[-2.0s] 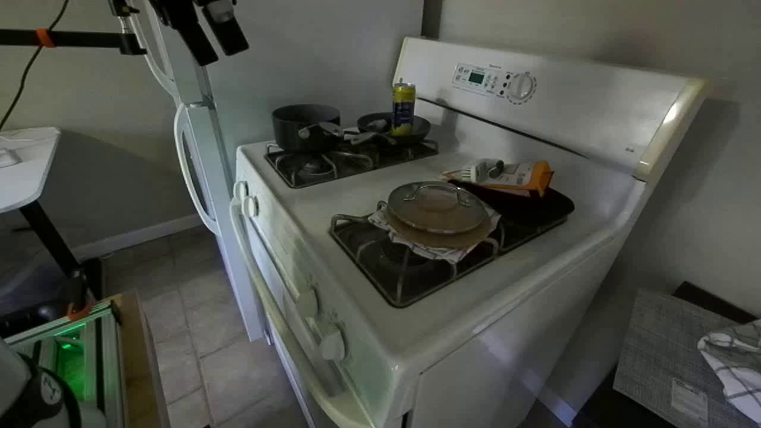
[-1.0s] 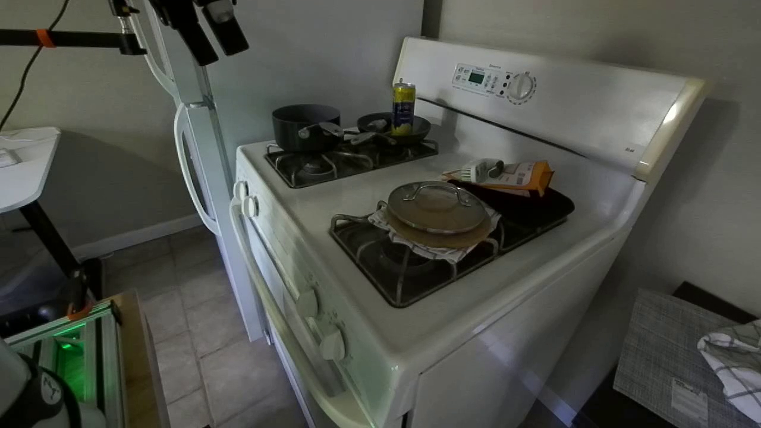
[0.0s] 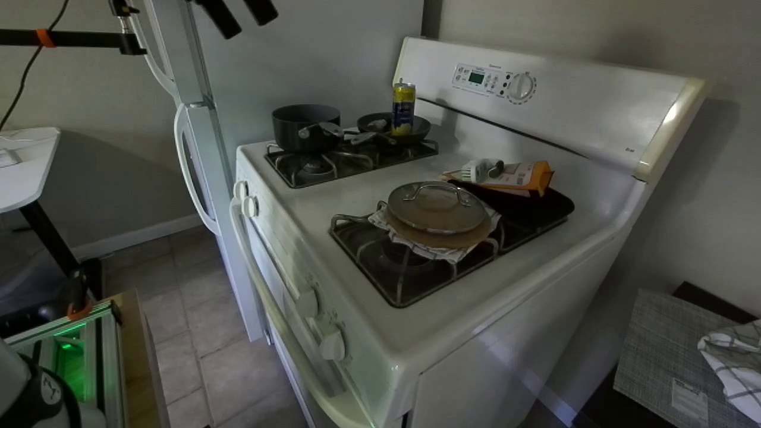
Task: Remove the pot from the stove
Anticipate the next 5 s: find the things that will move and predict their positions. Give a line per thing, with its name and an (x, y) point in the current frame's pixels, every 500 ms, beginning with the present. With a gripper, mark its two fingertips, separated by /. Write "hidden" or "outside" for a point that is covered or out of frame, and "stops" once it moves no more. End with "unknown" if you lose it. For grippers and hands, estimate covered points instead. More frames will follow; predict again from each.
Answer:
gripper: (275, 24)/(242, 38) (338, 34)/(288, 33) (348, 67)/(301, 54) (344, 77)/(293, 66) (350, 98)/(300, 87) (356, 106)/(309, 100) (370, 105)/(332, 111) (344, 110)/(308, 113) (348, 126)/(312, 129) (347, 131)/(310, 133) (345, 140)/(308, 142)

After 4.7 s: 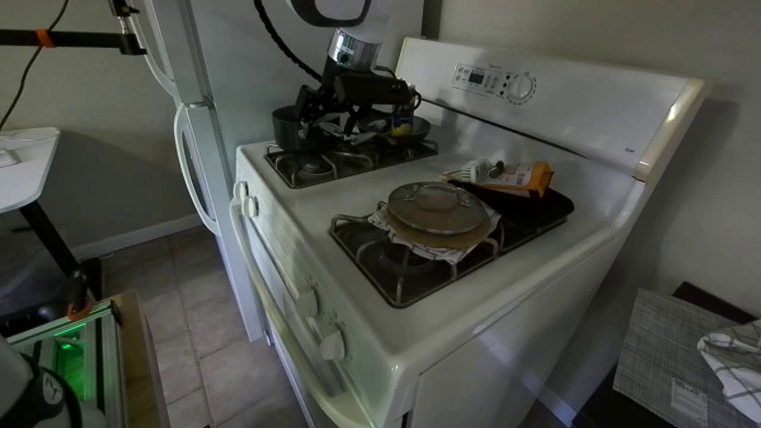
black saucepan: (309, 128) (309, 128) (308, 128) (307, 128) (310, 127) (311, 121) (310, 112) (309, 104) (299, 97) (293, 90) (352, 90)
gripper: (345, 135)/(308, 137) (347, 143)/(310, 146) (343, 149)/(322, 152) (334, 150)/(331, 150) (341, 139)/(337, 140) (331, 132)/(328, 133) (330, 133)/(327, 133) (327, 119)/(323, 119) (307, 102)/(303, 101) (301, 103)/(296, 102) (345, 98)/(340, 97)

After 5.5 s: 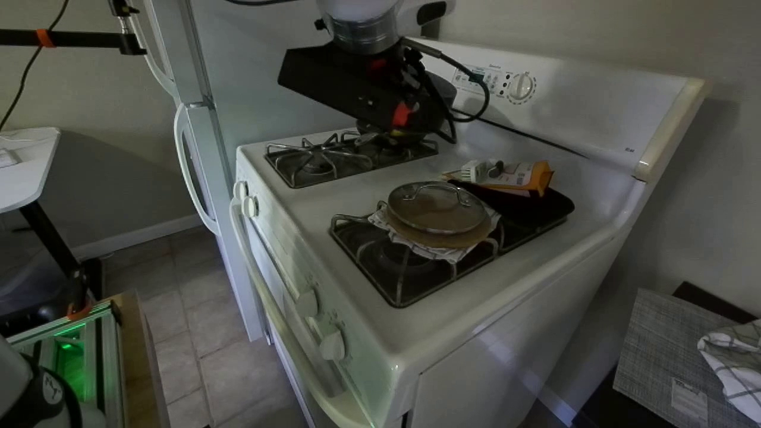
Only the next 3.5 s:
black saucepan: (417, 102) (438, 127) (453, 136) (455, 123) (452, 125) (453, 146) stops
gripper: (386, 107)/(381, 105) (393, 128)/(389, 126) (419, 134)/(415, 132) (422, 119)/(419, 118) (422, 124)/(418, 122) (421, 143)/(418, 140) (421, 149)/(418, 147) (425, 152)/(418, 149)

